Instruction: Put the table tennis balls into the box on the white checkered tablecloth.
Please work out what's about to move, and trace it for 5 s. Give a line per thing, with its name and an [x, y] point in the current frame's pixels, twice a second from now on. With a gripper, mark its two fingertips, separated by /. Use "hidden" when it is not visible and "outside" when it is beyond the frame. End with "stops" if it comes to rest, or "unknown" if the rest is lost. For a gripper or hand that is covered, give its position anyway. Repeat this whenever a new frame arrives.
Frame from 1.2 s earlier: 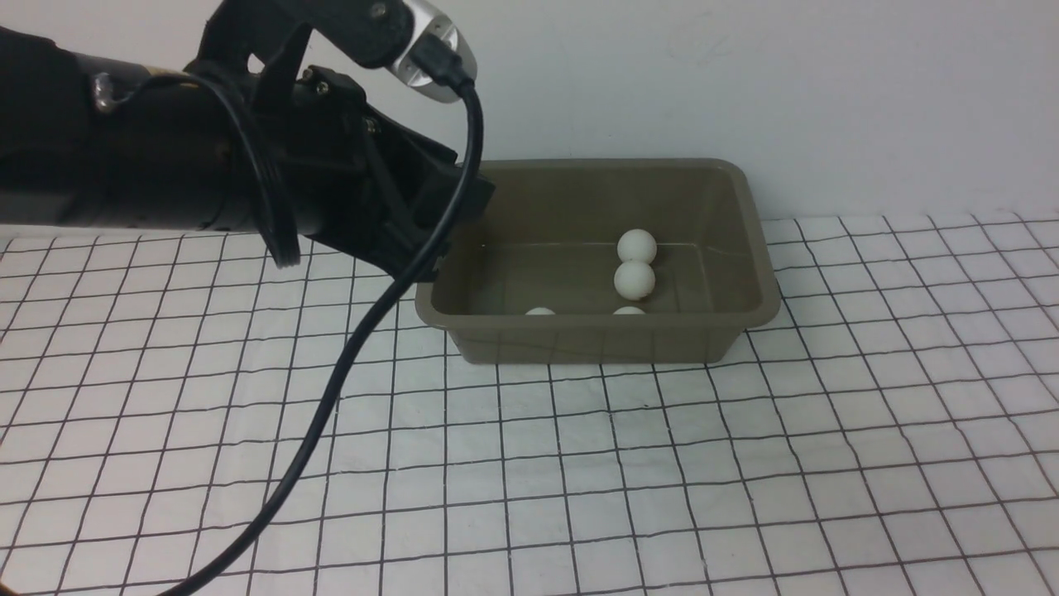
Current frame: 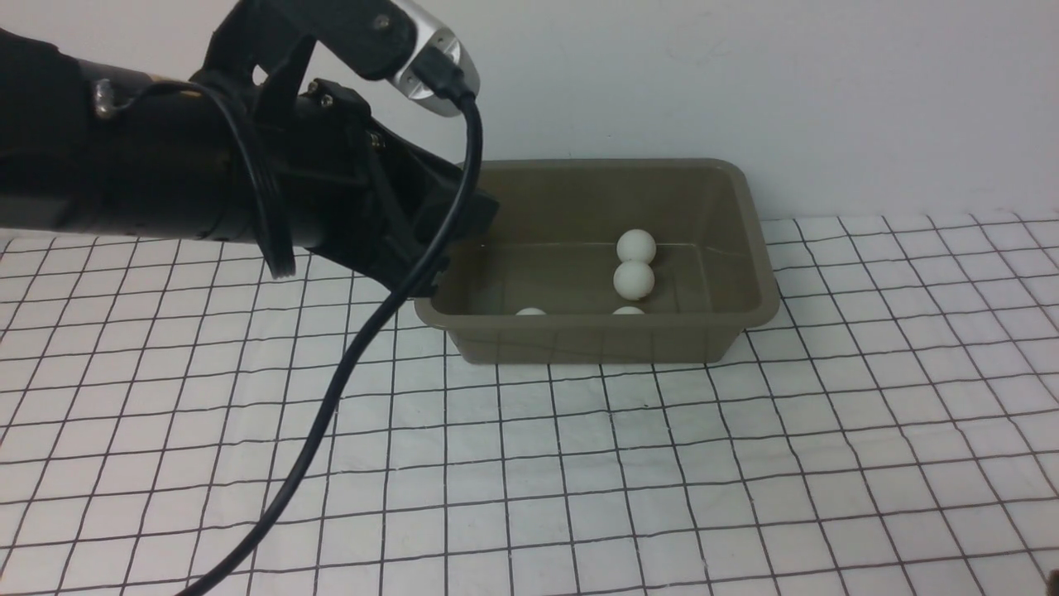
robot's left gripper: [463, 192]/[489, 216] [469, 189]/[495, 212] [499, 167]/[526, 183] outside/[335, 5] outside outside outside outside outside stops

